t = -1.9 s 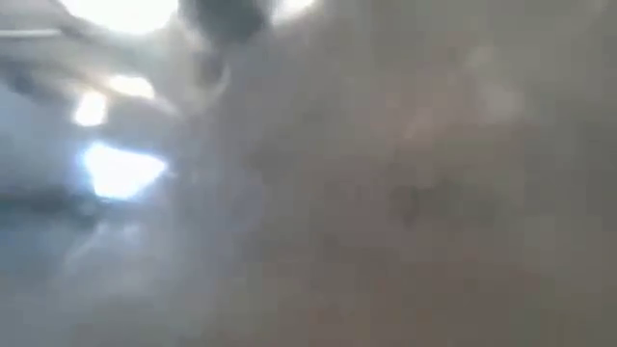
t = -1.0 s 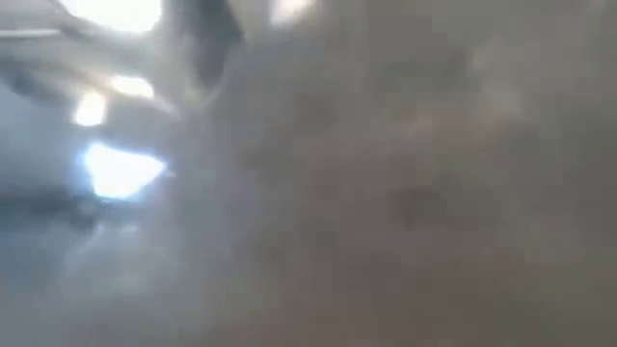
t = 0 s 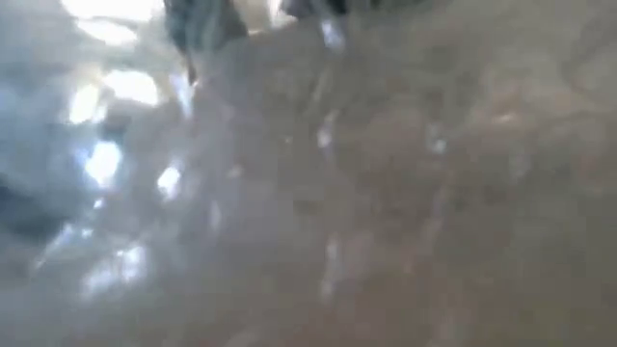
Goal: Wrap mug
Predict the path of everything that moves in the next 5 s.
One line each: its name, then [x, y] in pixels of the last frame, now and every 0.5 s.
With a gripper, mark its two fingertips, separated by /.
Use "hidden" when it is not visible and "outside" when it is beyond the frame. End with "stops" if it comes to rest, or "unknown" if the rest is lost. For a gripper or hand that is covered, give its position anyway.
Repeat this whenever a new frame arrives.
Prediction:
right gripper: [310, 34]/[322, 34] [303, 32]/[314, 32] [295, 30]/[307, 30] [293, 28]/[304, 28] [311, 25]/[322, 25] [329, 22]/[341, 22] [317, 24]/[329, 24] outside outside outside outside

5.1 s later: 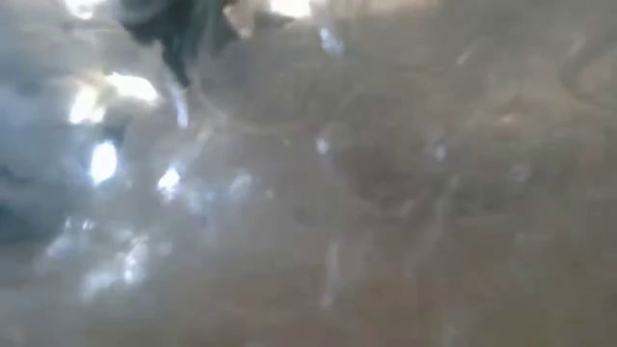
clear bubble wrap sheet: [316, 173] [316, 173] [316, 173] [316, 173] [326, 169] [359, 168] [424, 172] [448, 186] [421, 191] [342, 193] [395, 193]
left gripper: [191, 79]/[204, 74] [192, 80]/[205, 75] [192, 80]/[206, 75] [193, 81]/[206, 76] [224, 79]/[233, 73] [250, 91]/[256, 86] [267, 127]/[275, 122] [294, 193]/[302, 187] [260, 231]/[269, 227] [150, 222]/[160, 220] [159, 211]/[168, 207]
right gripper: outside outside outside [397, 17]/[409, 17] [361, 46]/[373, 49] [351, 61]/[362, 66] [382, 55]/[389, 61] [406, 84]/[411, 89] [414, 96]/[420, 102] [418, 93]/[424, 99] [464, 127]/[469, 132]

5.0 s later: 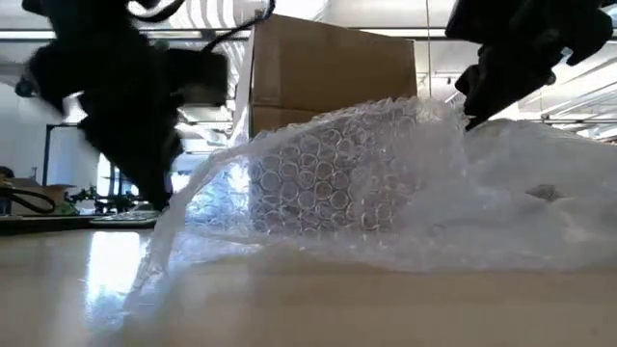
clear bubble wrap sheet: [395, 193] [386, 195] [347, 195] [308, 195] [313, 183] [304, 191] [304, 191] [296, 194] [306, 174] [306, 178] [302, 189]
left gripper: [159, 211]/[168, 207] [286, 224]/[305, 218] [260, 233]/[274, 228] [233, 242]/[244, 239] [221, 245]/[232, 242] [221, 245]/[232, 242] [223, 246]/[234, 243] [232, 243]/[242, 240] [217, 238]/[232, 235] [213, 239]/[228, 237] [214, 243]/[228, 241]
right gripper: [464, 127]/[469, 132] [451, 114]/[461, 120] [498, 146]/[512, 151] [545, 178]/[564, 181] [469, 73]/[484, 79] [502, 119]/[523, 110] [358, 89]/[371, 100] [397, 182]/[415, 185] [490, 198]/[513, 202] [501, 174]/[524, 179] [489, 146]/[510, 150]

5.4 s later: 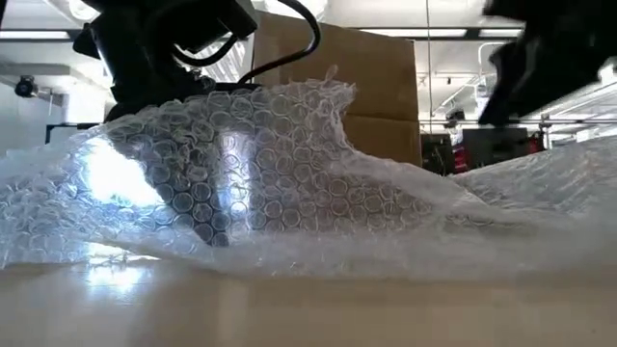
clear bubble wrap sheet: [299, 198] [304, 192] [308, 187] [313, 181] [320, 177] [317, 197] [306, 234] [304, 263] [304, 268] stops
left gripper: [214, 246]/[228, 244] [212, 220]/[228, 217] [210, 194]/[228, 189] [208, 168]/[228, 162] [250, 212]/[274, 206] [249, 229]/[273, 225] [222, 229]/[238, 227] [216, 229]/[230, 227] [201, 160]/[210, 156] [47, 113]/[56, 109] outside
right gripper: [479, 122]/[499, 126] [520, 122]/[538, 128] [561, 121]/[577, 129] [603, 120]/[615, 130] [561, 93]/[589, 113] outside outside [550, 222]/[571, 224] [541, 218]/[563, 224] [536, 217]/[570, 224] [532, 216]/[566, 225]

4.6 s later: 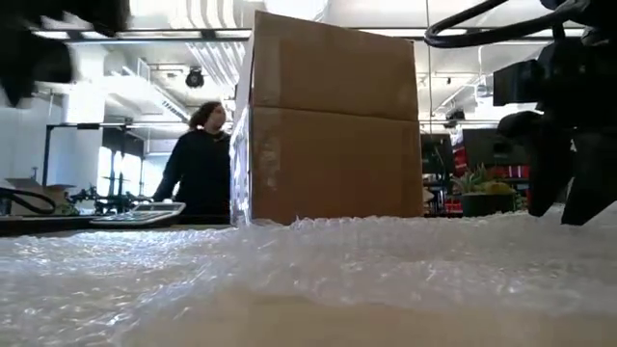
clear bubble wrap sheet: [304, 268] [304, 268] [304, 268] [304, 268] [304, 268] [304, 268] [304, 271] [304, 272] [299, 264] [308, 247] [336, 224]
pink ribbed mug: hidden hidden hidden hidden [8, 15] [284, 107] [386, 154] [406, 164] [378, 157] [413, 166] [439, 166]
left gripper: [10, 106]/[19, 102] outside outside outside outside [313, 82]/[337, 69] [356, 109]/[382, 97] [342, 133]/[381, 120] [276, 151]/[286, 147] [296, 129]/[305, 124] [263, 143]/[272, 137]
right gripper: [535, 217]/[573, 225] [531, 216]/[565, 225] [538, 218]/[571, 226] [538, 218]/[571, 226] [557, 212]/[591, 217] outside outside outside outside outside outside

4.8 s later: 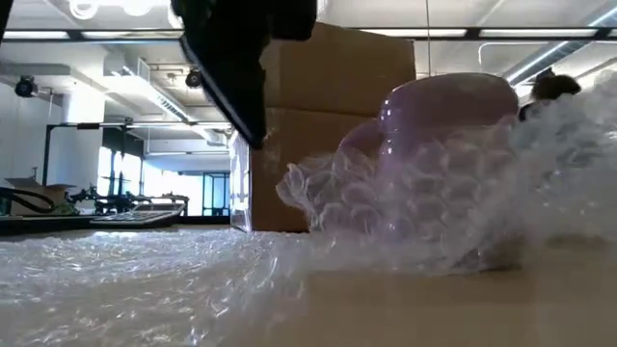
clear bubble wrap sheet: [323, 231] [357, 212] [358, 203] stops
left gripper: [255, 149]/[263, 145] [275, 134]/[285, 125] [360, 121]/[370, 112] [414, 115]/[424, 105] [416, 118]/[426, 108] [416, 120]/[425, 110] [415, 122]/[425, 112] [415, 122]/[424, 113] [415, 122]/[424, 113] [415, 109]/[424, 99] [406, 76]/[415, 66]
right gripper: outside outside outside [490, 40]/[505, 47] [492, 46]/[506, 52] [483, 40]/[501, 44] [472, 32]/[494, 33] [462, 24]/[492, 22] [458, 19]/[492, 14] [460, 20]/[492, 16] [468, 31]/[496, 31]

